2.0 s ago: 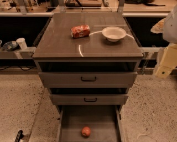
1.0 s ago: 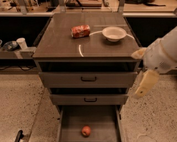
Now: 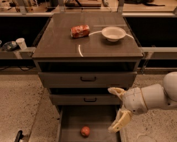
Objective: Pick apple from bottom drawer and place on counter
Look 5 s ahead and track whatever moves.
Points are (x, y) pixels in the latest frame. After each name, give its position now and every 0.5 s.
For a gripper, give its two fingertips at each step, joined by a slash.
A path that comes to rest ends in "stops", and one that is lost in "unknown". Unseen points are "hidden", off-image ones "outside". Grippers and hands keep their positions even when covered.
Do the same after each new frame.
robot gripper with cream fingers: (108, 90)/(109, 131) (99, 95)/(97, 135) (90, 101)/(88, 141) (91, 101)/(89, 139) (96, 99)/(94, 133) (100, 103)/(99, 133) (100, 108)/(99, 136) (98, 108)/(97, 136) (93, 108)/(93, 135) (90, 111)/(91, 136) (86, 114)/(88, 138)

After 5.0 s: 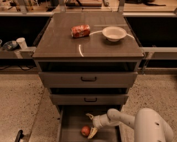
red apple: (86, 131) (86, 131) (85, 130) (85, 128) (88, 125) (94, 121) (108, 118) (115, 106) (120, 95) (122, 87) (125, 78)
robot gripper with cream fingers: (86, 114)/(88, 138) (85, 116)/(86, 139) (85, 119)/(85, 137) (85, 122)/(84, 134) (87, 119)/(87, 132) (92, 114)/(94, 129) (104, 111)/(107, 127) (112, 97)/(114, 115) (116, 87)/(118, 105) (119, 78)/(120, 96) (122, 69)/(122, 88)

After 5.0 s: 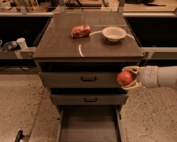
red apple: (125, 78) (125, 64) (124, 49) (118, 47) (113, 44) (108, 42) (103, 39) (99, 39) (96, 40) (96, 40) (96, 38)
robot gripper with cream fingers: (122, 69)/(122, 88) (122, 55)/(122, 73) (121, 40)/(122, 58) (116, 38)/(117, 56) (111, 36)/(112, 53) (106, 34)/(107, 51) (101, 32)/(102, 48) (97, 32)/(98, 48) (94, 33)/(95, 48) (94, 33)/(94, 48) (94, 32)/(94, 47)

